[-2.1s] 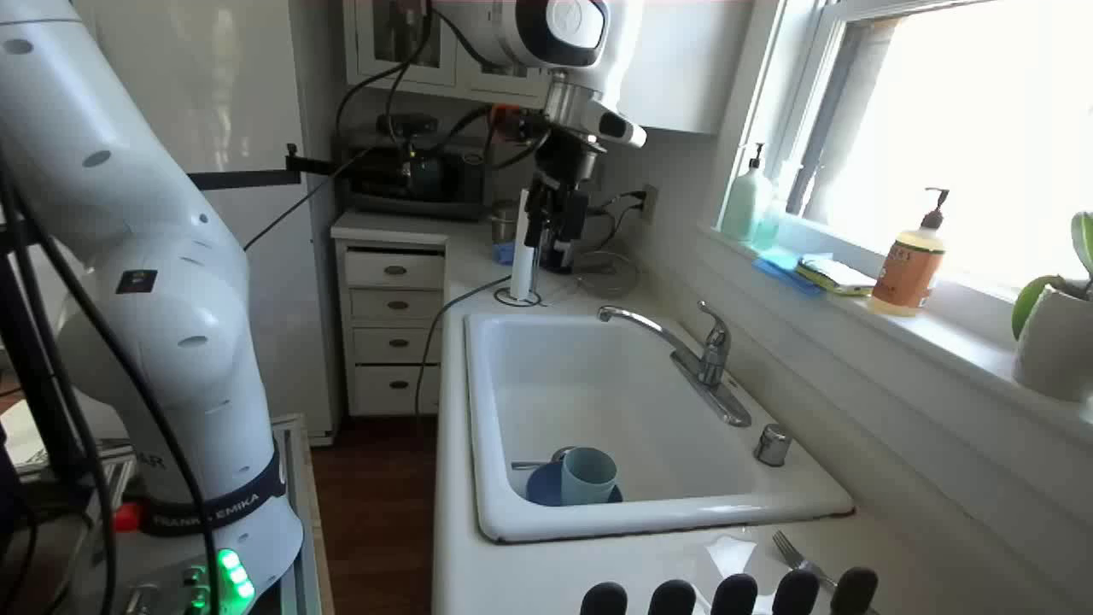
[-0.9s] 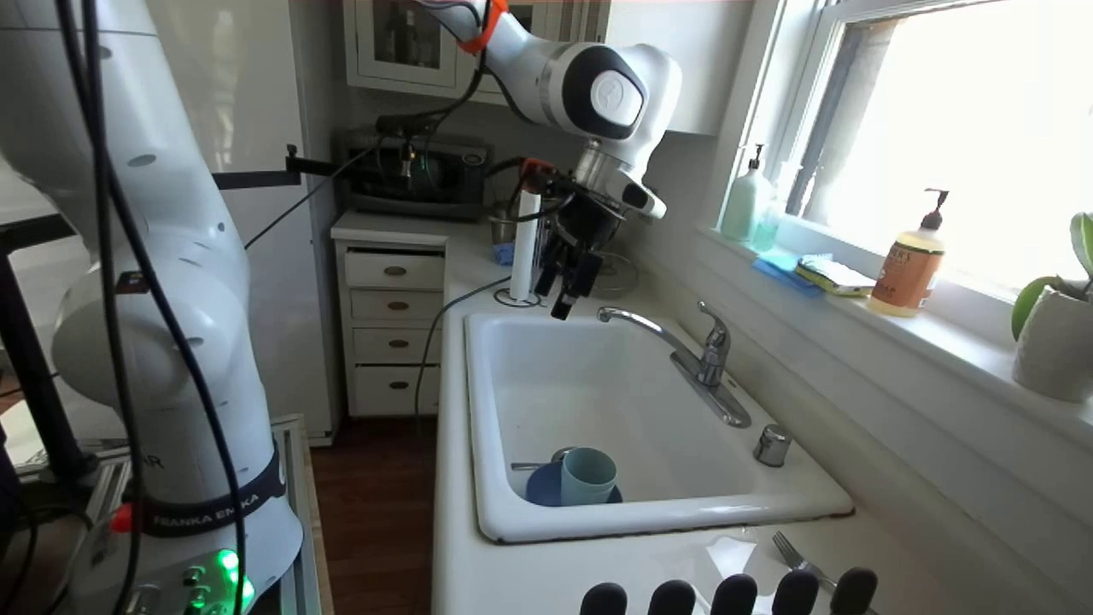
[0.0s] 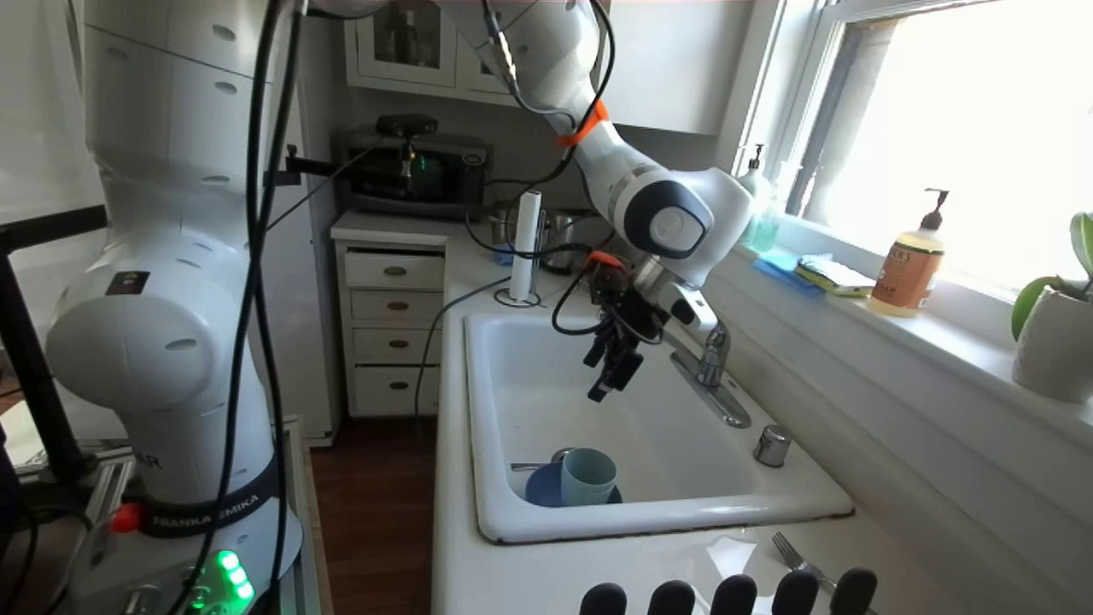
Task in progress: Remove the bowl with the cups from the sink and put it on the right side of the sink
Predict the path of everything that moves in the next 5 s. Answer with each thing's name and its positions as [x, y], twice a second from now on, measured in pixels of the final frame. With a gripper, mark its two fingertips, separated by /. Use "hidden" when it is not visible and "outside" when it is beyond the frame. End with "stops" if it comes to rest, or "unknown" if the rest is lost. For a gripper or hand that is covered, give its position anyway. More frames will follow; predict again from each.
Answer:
gripper: [594, 398]/[589, 367] [599, 408]/[600, 376] [595, 418]/[596, 386] [583, 434]/[585, 400] [594, 438]/[594, 403] [600, 449]/[598, 412] [600, 456]/[596, 419] [593, 473]/[588, 435] [593, 479]/[589, 445] [596, 485]/[592, 452] [590, 489]/[587, 467]

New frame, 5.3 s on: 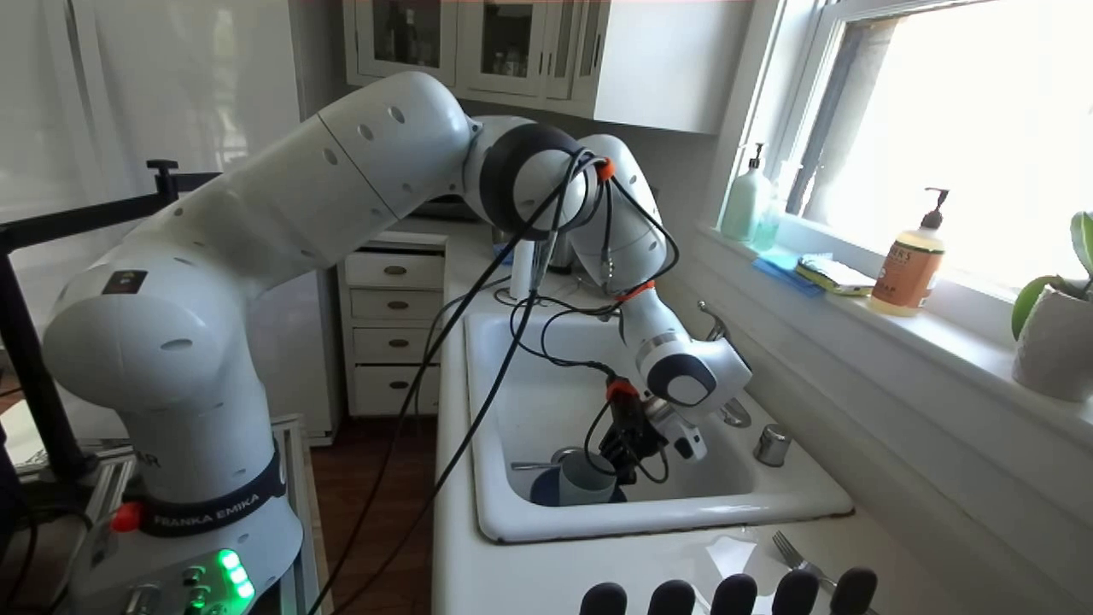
blue bowl: [579, 495] [589, 495] [598, 494] [604, 490] [610, 486] [614, 477] [619, 464] [624, 456] [631, 453] [646, 459] [662, 469]
stacked light teal cups: [587, 482] [599, 486] [611, 490] [617, 484] [622, 477] [626, 464] [630, 444] [639, 428] [647, 422] [664, 430] [682, 443]
gripper: [591, 485]/[589, 476] [590, 476]/[590, 475] [593, 472]/[592, 470] [597, 472]/[596, 470] [598, 467]/[598, 466] [598, 453]/[598, 452] [600, 434]/[599, 433] [604, 428]/[603, 428] [604, 420]/[603, 419] [613, 415]/[612, 414] [632, 429]/[631, 428]

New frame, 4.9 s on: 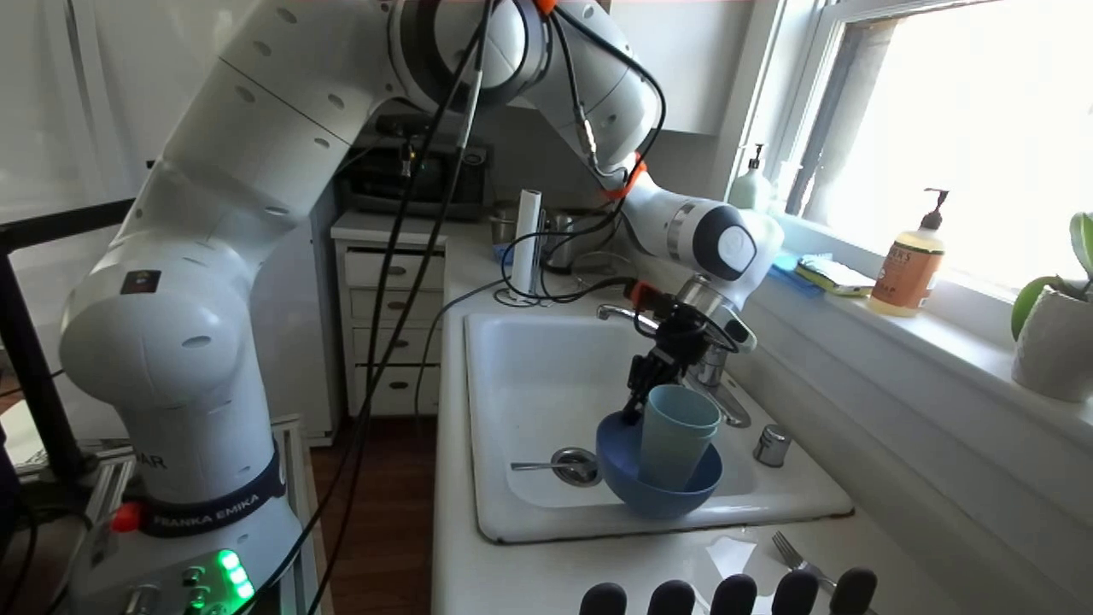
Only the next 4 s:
blue bowl: [658, 463] [675, 484] [692, 505] [708, 525] [694, 527] stops
stacked light teal cups: [676, 436] [697, 462] [717, 488] [735, 513] [720, 515] stops
gripper: [627, 422]/[626, 421] [640, 443]/[639, 442] [679, 467]/[678, 465] [666, 469]/[664, 467] [649, 477]/[647, 474] [653, 476]/[641, 458] [673, 449]/[644, 415] [702, 415]/[667, 382] [749, 374]/[707, 343]

